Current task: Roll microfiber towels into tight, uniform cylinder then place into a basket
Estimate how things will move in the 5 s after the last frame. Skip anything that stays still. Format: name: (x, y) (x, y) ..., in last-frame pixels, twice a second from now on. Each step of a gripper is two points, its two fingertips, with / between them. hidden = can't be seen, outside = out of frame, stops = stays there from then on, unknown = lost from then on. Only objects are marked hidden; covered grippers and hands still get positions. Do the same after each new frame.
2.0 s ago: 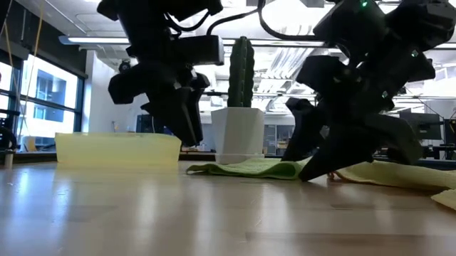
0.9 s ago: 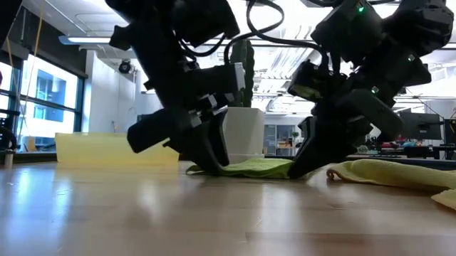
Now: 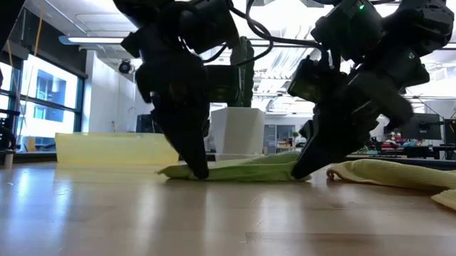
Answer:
green microfiber towel: (241, 169) (244, 169) (251, 165) (253, 168) (254, 168) (256, 166) (257, 166) (259, 167) (261, 168) (257, 168) (256, 169)
robot's left gripper: (199, 170)/(199, 170) (212, 152)/(212, 151) (232, 128)/(232, 127) (220, 147)/(220, 147) (222, 151)/(222, 151) (224, 150)/(224, 150) (226, 149)/(226, 149) (231, 147)/(231, 147) (236, 145)/(236, 145) (235, 143)/(238, 143) (220, 119)/(219, 124)
robot's right gripper: (294, 174)/(294, 174) (314, 154)/(314, 154) (309, 141)/(309, 141) (303, 159)/(303, 159) (307, 169)/(307, 169) (314, 107)/(307, 110) (309, 148)/(299, 146) (310, 159)/(298, 154) (327, 175)/(314, 169) (320, 187)/(315, 184) (316, 187)/(316, 187)

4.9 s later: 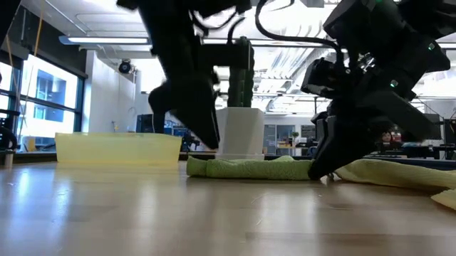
green microfiber towel: (255, 169) (263, 169) (264, 169) (257, 170) (242, 172) (228, 170) (223, 169) (224, 169) (220, 169) (221, 164) (226, 161)
robot's left gripper: (219, 126)/(218, 131) (222, 112)/(219, 116) (228, 134)/(224, 139) (220, 164)/(218, 165) (185, 164)/(185, 163) (192, 141)/(192, 141) (179, 157)/(179, 157) (180, 157)/(180, 157) (176, 155)/(177, 154) (174, 150)/(174, 147) (195, 124)/(195, 122)
robot's right gripper: (317, 188)/(317, 188) (318, 175)/(318, 175) (315, 173)/(315, 173) (315, 172)/(315, 173) (317, 171)/(314, 174) (322, 167)/(311, 166) (303, 141)/(292, 136) (286, 160)/(271, 152) (275, 175)/(271, 173) (282, 156)/(281, 157) (287, 166)/(287, 166)

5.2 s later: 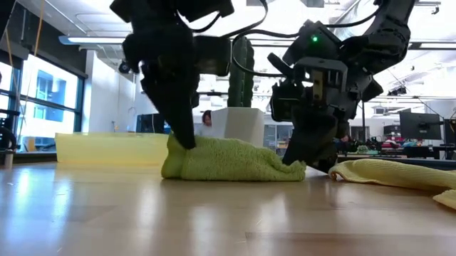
green microfiber towel: (227, 161) (227, 164) (227, 164) (229, 167) (234, 169) (238, 168) (239, 169) (238, 170) (238, 170) (239, 169) (247, 163)
robot's left gripper: (193, 130)/(193, 129) (169, 134)/(165, 132) (222, 94)/(216, 91) (202, 147)/(194, 153) (193, 160)/(189, 162) (200, 161)/(199, 161) (204, 161)/(203, 161) (209, 161)/(209, 161) (208, 161)/(207, 161) (205, 155)/(205, 154) (210, 118)/(207, 115)
robot's right gripper: (285, 167)/(285, 167) (287, 170)/(287, 170) (288, 171)/(288, 171) (287, 171)/(287, 171) (288, 145)/(284, 153) (308, 129)/(291, 126) (284, 165)/(274, 157) (291, 174)/(276, 165) (289, 178)/(281, 174) (292, 177)/(291, 177) (294, 164)/(294, 164)

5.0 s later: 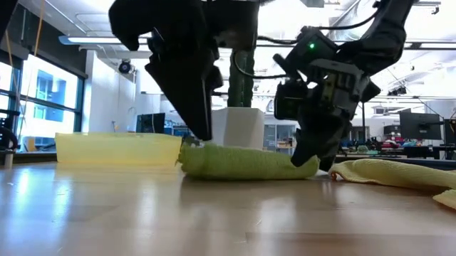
green microfiber towel: (247, 163) (250, 163) (253, 165) (254, 166) (252, 164) (252, 164) (252, 164) (249, 166) (245, 170) (249, 169) (259, 165)
robot's left gripper: (210, 118)/(207, 115) (225, 117)/(221, 120) (219, 144)/(218, 148) (208, 163)/(208, 163) (207, 166)/(208, 165) (208, 166)/(209, 165) (208, 166)/(209, 165) (209, 165)/(210, 165) (208, 166)/(209, 163) (208, 153)/(211, 146) (201, 127)/(197, 124)
robot's right gripper: (294, 164)/(294, 164) (295, 162)/(295, 163) (295, 163)/(295, 164) (292, 125)/(289, 138) (294, 123)/(281, 124) (306, 141)/(286, 139) (296, 130)/(279, 130) (299, 167)/(284, 161) (300, 190)/(288, 183) (299, 189)/(298, 189) (313, 177)/(313, 178)

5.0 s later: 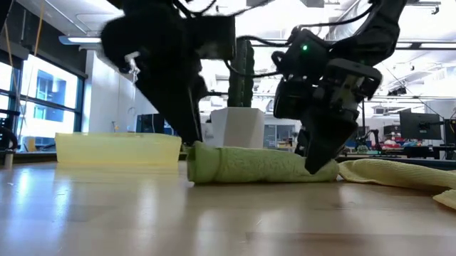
green microfiber towel: (259, 165) (262, 165) (263, 168) (260, 169) (254, 168) (250, 169) (249, 170) (249, 170) (256, 160) (261, 158) (261, 161)
robot's left gripper: (201, 127)/(197, 124) (220, 119)/(213, 122) (219, 157)/(218, 160) (204, 162)/(205, 159) (207, 159)/(207, 158) (209, 157)/(209, 156) (206, 154)/(207, 154) (192, 154)/(190, 151) (202, 114)/(198, 107) (227, 100)/(224, 100) (238, 84)/(235, 84)
robot's right gripper: (313, 177)/(313, 178) (311, 175)/(311, 175) (309, 172)/(309, 174) (317, 145)/(305, 155) (316, 151)/(299, 146) (323, 165)/(298, 157) (304, 181)/(296, 176) (319, 182)/(319, 182) (314, 164)/(314, 165) stops

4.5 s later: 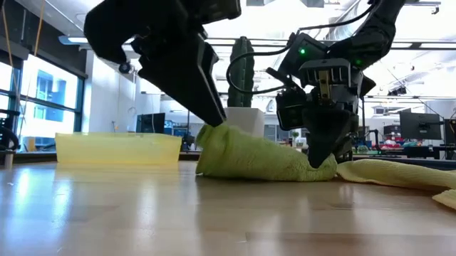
green microfiber towel: (261, 158) (261, 161) (262, 164) (263, 164) (263, 164) (259, 167) (251, 168) (249, 166) (255, 160) (268, 154) (275, 156)
robot's left gripper: (227, 100)/(224, 100) (238, 84)/(235, 84) (226, 139)/(222, 146) (213, 163)/(210, 165) (211, 165)/(210, 166) (214, 165)/(216, 165) (212, 167)/(214, 164) (219, 160)/(221, 156) (210, 125)/(211, 121) (233, 88)/(234, 87) (257, 105)/(260, 104)
robot's right gripper: (312, 167)/(312, 167) (312, 167)/(312, 167) (310, 167)/(311, 168) (310, 158)/(308, 166) (327, 102)/(310, 106) (320, 169)/(298, 161) (305, 171)/(287, 159) (300, 184)/(294, 179) (310, 184)/(309, 184) (321, 171)/(321, 171) (323, 169)/(323, 169)

